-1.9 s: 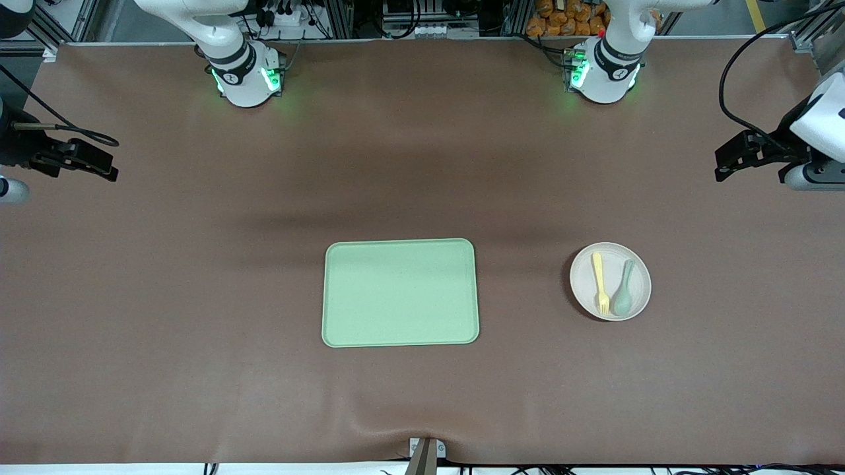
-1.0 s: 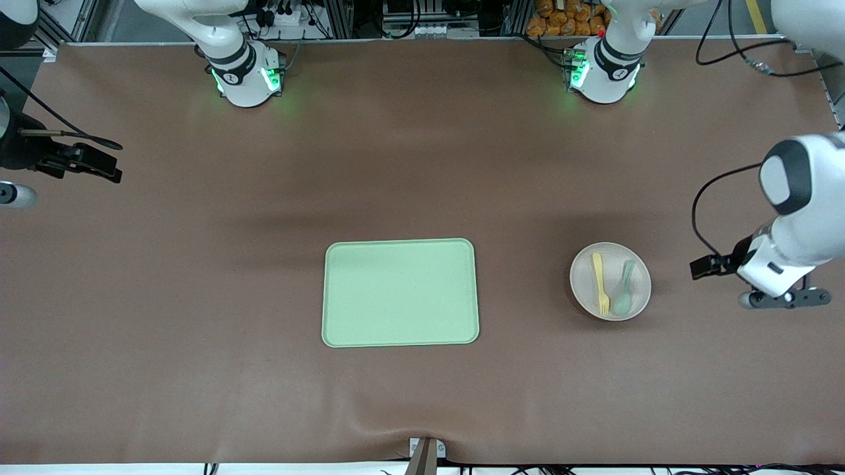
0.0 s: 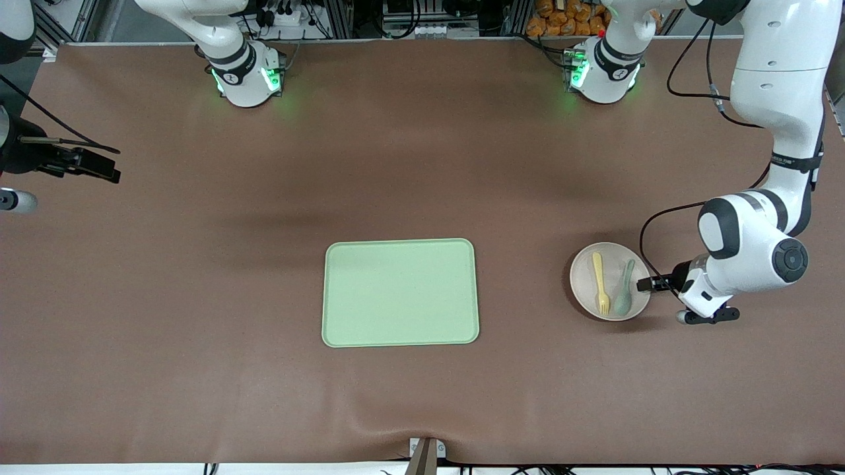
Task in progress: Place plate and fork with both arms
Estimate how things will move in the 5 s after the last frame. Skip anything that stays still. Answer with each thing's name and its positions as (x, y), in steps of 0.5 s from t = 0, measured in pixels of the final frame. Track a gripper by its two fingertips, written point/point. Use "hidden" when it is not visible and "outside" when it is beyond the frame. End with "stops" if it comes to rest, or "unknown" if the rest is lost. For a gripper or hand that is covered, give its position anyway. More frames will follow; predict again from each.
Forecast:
round beige plate: (610, 281) (610, 281) (610, 288) (589, 298) (553, 305) (499, 309) (454, 302) (429, 296) (426, 294) stops
yellow fork: (601, 284) (601, 284) (603, 294) (583, 302) (548, 308) (495, 311) (450, 304) (425, 299) stops
grey-green spoon: (623, 289) (623, 289) (626, 294) (605, 302) (572, 308) (520, 309) (474, 302) (448, 297) (445, 295) stops
robot's left gripper: (640, 287)/(664, 285) (641, 285)/(654, 284) (645, 285)/(647, 285) (634, 289)/(636, 289) (594, 298)/(596, 298) (540, 295)/(541, 294) (479, 285)/(481, 284) (459, 282)/(460, 282) (460, 282)/(461, 282) (457, 288)/(474, 287) (482, 294)/(522, 292)
robot's right gripper: (66, 173)/(117, 178) (67, 174)/(118, 179) (67, 174)/(118, 179) (68, 174)/(118, 179) (69, 175)/(120, 180) (89, 187)/(137, 191) (123, 204)/(167, 206) (130, 208)/(175, 209) (147, 215)/(192, 214) (179, 228)/(224, 223) (247, 250)/(290, 241)

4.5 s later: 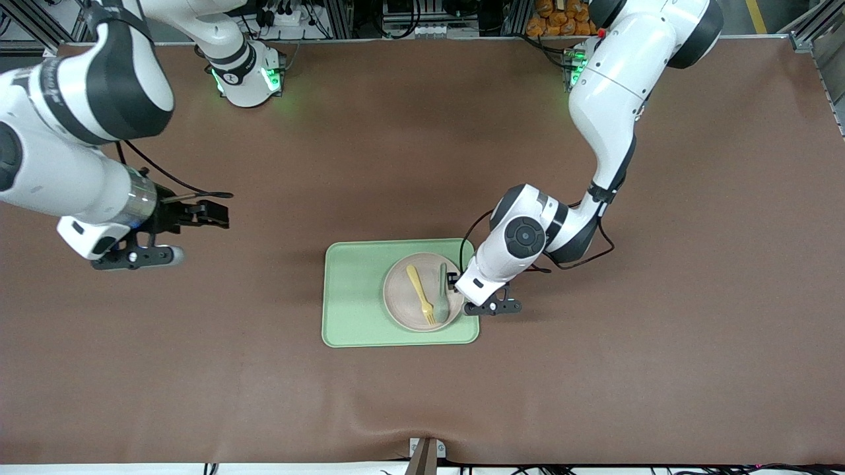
robot's left gripper: (456, 288)/(474, 287) (486, 294)/(526, 291) (589, 290)/(633, 282) (661, 240)/(711, 234) (689, 197)/(740, 189) (698, 185)/(750, 177) (704, 187)/(758, 180) (688, 187)/(741, 182) stops
robot's right gripper: (182, 228)/(226, 223) (251, 251)/(294, 242) (297, 266)/(337, 255) (324, 262)/(362, 250) (366, 283)/(401, 268) (388, 288)/(420, 270) (392, 299)/(423, 280) (402, 293)/(430, 274) (406, 290)/(429, 275) (415, 287)/(421, 283) (417, 288)/(423, 284)

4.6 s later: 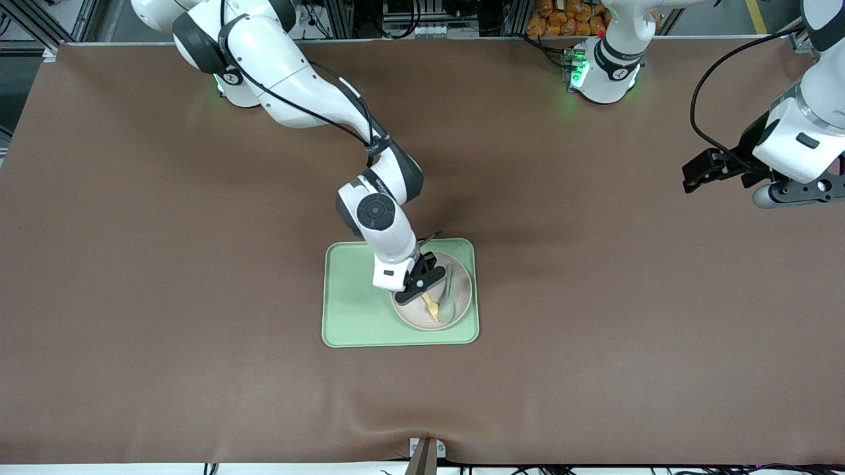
yellow fork: (425, 296) (425, 298) (420, 301) (384, 306) (352, 310) (355, 304) (358, 299) stops
robot's right gripper: (415, 287)/(421, 283) (417, 288)/(424, 284) (410, 289)/(418, 285) (377, 302)/(385, 302) (351, 292)/(359, 294) (361, 283)/(368, 284) (359, 282)/(367, 283) (347, 280)/(376, 284) (288, 306)/(326, 307) (210, 314)/(249, 313) (162, 286)/(204, 285)

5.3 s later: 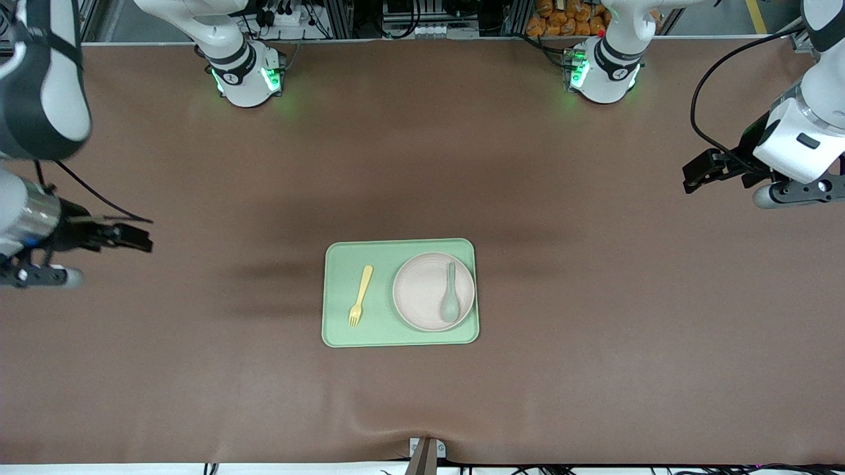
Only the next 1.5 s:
robot's right gripper: (102, 247)/(149, 247) (65, 172)/(117, 175) (60, 164)/(112, 170) (58, 167)/(111, 172)

